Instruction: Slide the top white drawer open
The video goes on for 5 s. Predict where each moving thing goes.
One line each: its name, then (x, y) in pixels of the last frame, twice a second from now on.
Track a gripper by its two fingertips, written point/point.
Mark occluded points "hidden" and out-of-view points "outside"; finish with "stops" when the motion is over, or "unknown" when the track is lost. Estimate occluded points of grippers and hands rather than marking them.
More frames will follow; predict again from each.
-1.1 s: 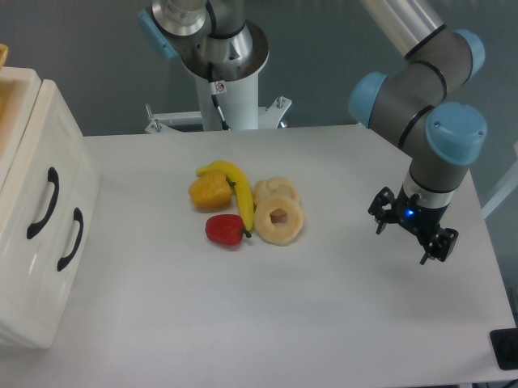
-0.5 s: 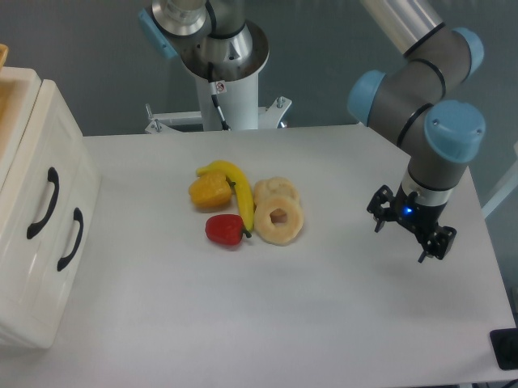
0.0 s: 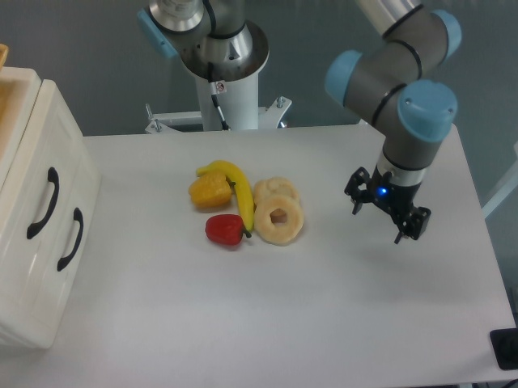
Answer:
gripper: (395, 239)/(357, 212) (352, 227)/(311, 204) (261, 215)/(220, 193) (173, 220)/(128, 199) (118, 217)/(69, 194) (100, 215)/(51, 192) (94, 218)/(46, 196) (92, 222)/(44, 200) (94, 226)/(46, 205) (109, 231)/(61, 211) (114, 234)/(66, 214)

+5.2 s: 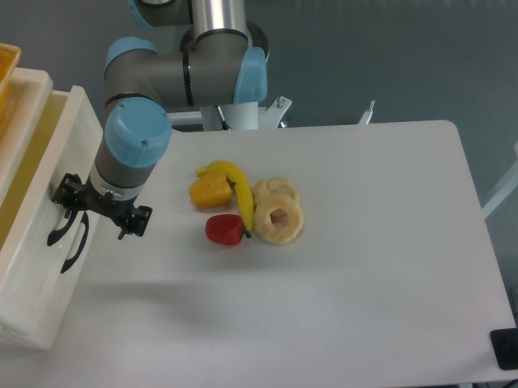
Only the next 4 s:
white drawer with black handle: (40, 203) (46, 205) (54, 208) (63, 211) (72, 214) (81, 216) stops
gripper: (121, 234)/(72, 215) (137, 238)/(87, 221) (149, 240)/(99, 224) (172, 241)/(122, 228) (186, 242)/(136, 230) (210, 244)/(160, 234) (224, 245)/(175, 236) (266, 251)/(216, 239) (329, 267)/(284, 244)

